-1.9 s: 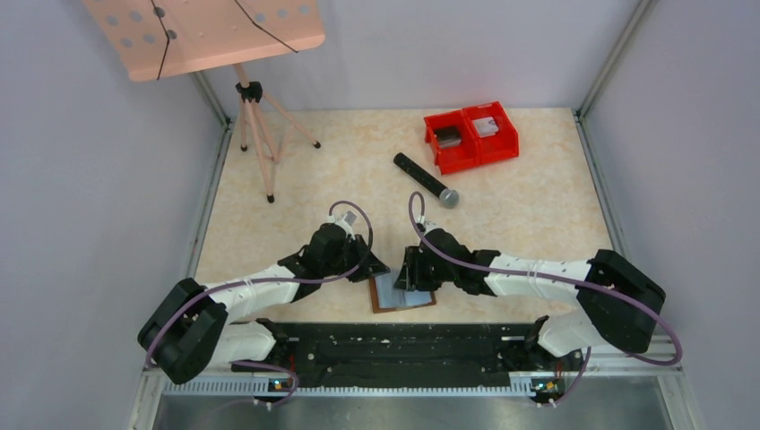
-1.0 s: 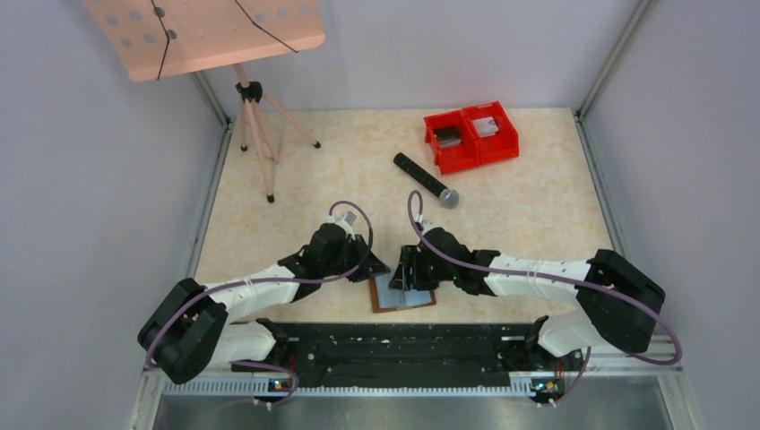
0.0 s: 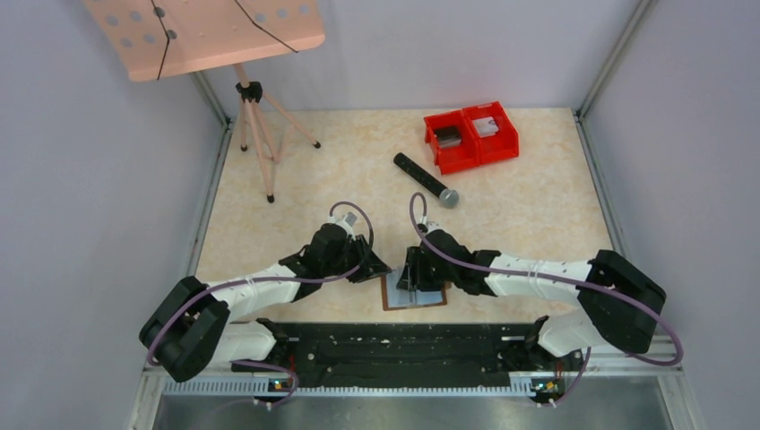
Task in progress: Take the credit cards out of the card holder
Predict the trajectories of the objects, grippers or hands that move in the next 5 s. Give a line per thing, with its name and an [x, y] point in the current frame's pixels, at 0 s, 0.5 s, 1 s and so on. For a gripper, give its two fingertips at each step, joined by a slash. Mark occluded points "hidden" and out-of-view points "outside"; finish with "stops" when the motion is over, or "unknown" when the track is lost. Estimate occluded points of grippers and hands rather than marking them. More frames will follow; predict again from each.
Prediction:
robot's left gripper: [386, 271]/[390, 269] [393, 275]/[396, 274] [377, 261]/[382, 259] [344, 260]/[350, 257] [341, 262]/[348, 259] [351, 269]/[358, 267] [377, 276]/[382, 274] [389, 273]/[394, 271] stops

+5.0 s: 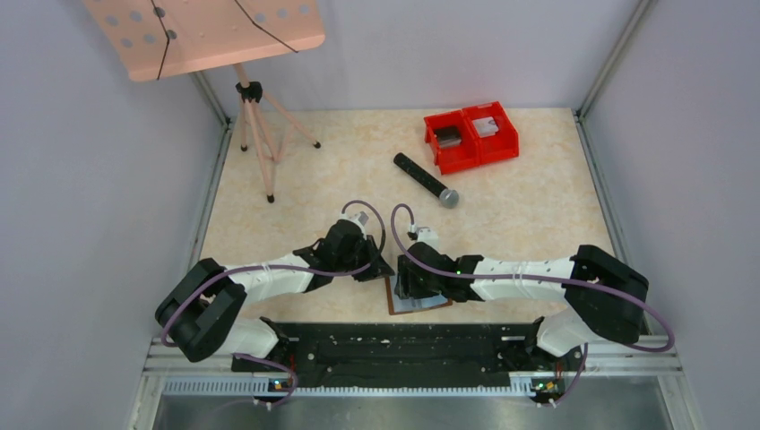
robot's left gripper: [390, 273]/[393, 272] [389, 274]/[392, 273] [393, 276]/[396, 275] [397, 277]/[400, 276] [402, 279]/[405, 278] [404, 277]/[404, 277] [396, 270]/[396, 270] [395, 266]/[401, 265] [412, 279]/[418, 278] [414, 280]/[421, 278] [418, 281]/[420, 281]
robot's right gripper: [397, 289]/[412, 287] [397, 289]/[412, 287] [397, 289]/[412, 288] [398, 289]/[416, 287] [405, 286]/[422, 284] [435, 279]/[453, 279] [438, 280]/[453, 280] [433, 279]/[441, 280] [433, 285]/[438, 285] stops

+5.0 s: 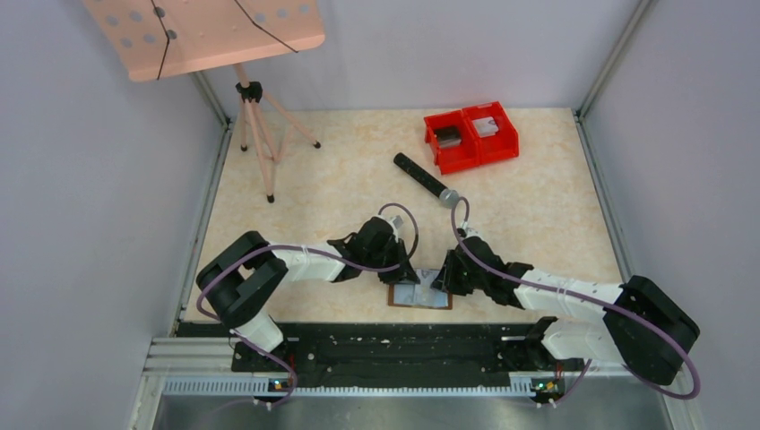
silver credit card: [425, 286] [417, 285] [403, 272] [401, 275] [406, 286] [409, 285] [410, 283] [422, 256] [458, 193] [494, 130] [493, 116]
robot's left gripper: [418, 281]/[420, 281] [410, 277]/[410, 277] [396, 263]/[396, 263] [394, 270]/[394, 270] [399, 280]/[399, 280] [403, 279]/[403, 279] [404, 278]/[404, 278] [389, 262]/[406, 276] [355, 241]/[384, 252] [325, 228]/[359, 234] [325, 232]/[360, 238]
robot's right gripper: [433, 285]/[435, 285] [432, 284]/[435, 285] [426, 266]/[431, 266] [431, 230]/[438, 228] [425, 249]/[429, 246] [424, 270]/[425, 266] [425, 272]/[425, 272] [425, 240]/[425, 240] [490, 150]/[490, 150] [512, 115]/[512, 115] [501, 111]/[501, 111]

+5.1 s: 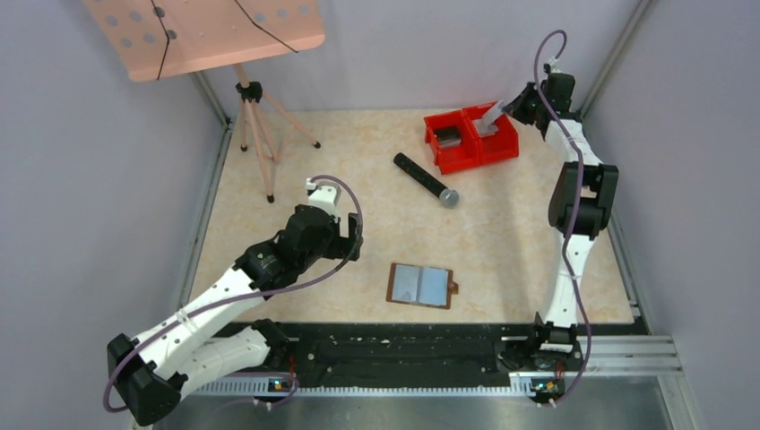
brown card holder: [420, 286] [420, 286] [420, 286] [420, 286] [420, 286] [420, 286] [421, 286] [425, 283] [419, 280] [403, 280] [399, 284]
robot's left gripper: [326, 233]/[360, 239] [330, 234]/[363, 240] [331, 234]/[365, 240] [333, 235]/[366, 240] [325, 243]/[356, 239] [316, 237]/[347, 234] [309, 242]/[340, 238] [307, 245]/[339, 241] [303, 250]/[333, 243] [325, 265]/[350, 258] [344, 269]/[363, 262]
robot's right gripper: [501, 111]/[501, 111] [493, 118]/[493, 118] [490, 117]/[494, 120] [491, 108]/[496, 112] [470, 132]/[480, 138] [411, 234]/[425, 237] [391, 285]/[413, 285] [398, 283]/[421, 282] [395, 280]/[413, 278] [378, 283]/[395, 281] [377, 286]/[393, 285]

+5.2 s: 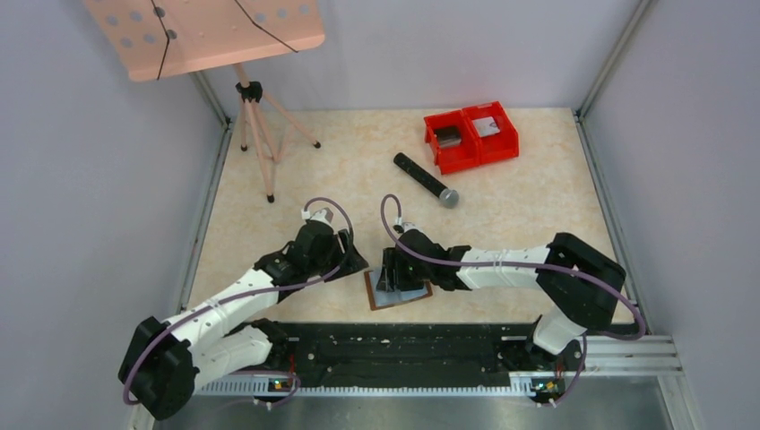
robot's left gripper: [349, 270]/[366, 264] [359, 274]/[370, 269] [367, 274]/[373, 271] [370, 275]/[376, 272] stops

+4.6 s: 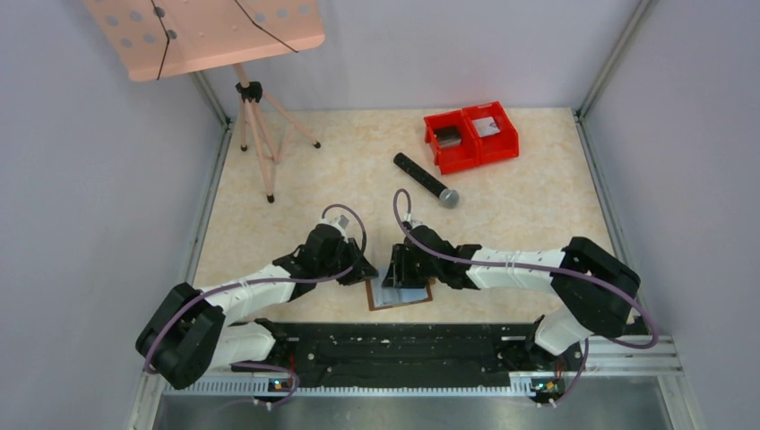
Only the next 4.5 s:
robot's right gripper: [383, 285]/[393, 285] [391, 285]/[399, 285] [404, 280]/[413, 280] [414, 282]/[423, 282] [409, 275]/[418, 275] [388, 282]/[394, 282] [392, 284]/[397, 284] [390, 285]/[396, 285] [396, 286]/[396, 286] [401, 283]/[401, 283]

